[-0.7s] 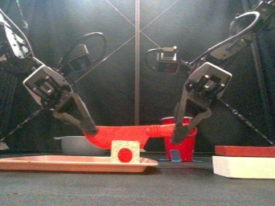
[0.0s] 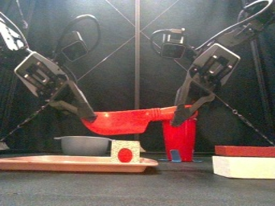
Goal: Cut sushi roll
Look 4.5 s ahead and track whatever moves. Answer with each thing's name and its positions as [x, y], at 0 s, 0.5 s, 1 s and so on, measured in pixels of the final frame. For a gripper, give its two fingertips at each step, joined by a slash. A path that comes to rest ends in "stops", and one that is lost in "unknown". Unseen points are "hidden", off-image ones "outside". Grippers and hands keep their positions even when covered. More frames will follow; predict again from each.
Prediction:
red plastic knife: [134, 120] [135, 122] [136, 125] [136, 129] [137, 135] [137, 148] [137, 151] stops
left gripper: [92, 122]/[96, 117] [93, 123]/[97, 119] [93, 125]/[98, 121] [93, 129]/[98, 125] [93, 135]/[98, 130] [92, 146]/[97, 142] [92, 149]/[96, 145] [93, 149]/[97, 144] [95, 148]/[99, 144] [95, 148]/[99, 144]
right gripper: [174, 126]/[173, 120] [176, 129]/[175, 124] [178, 133]/[177, 128] [179, 137]/[178, 131] [180, 145]/[179, 139] [182, 159]/[180, 153] [181, 162]/[180, 156] [179, 163]/[178, 157] stops

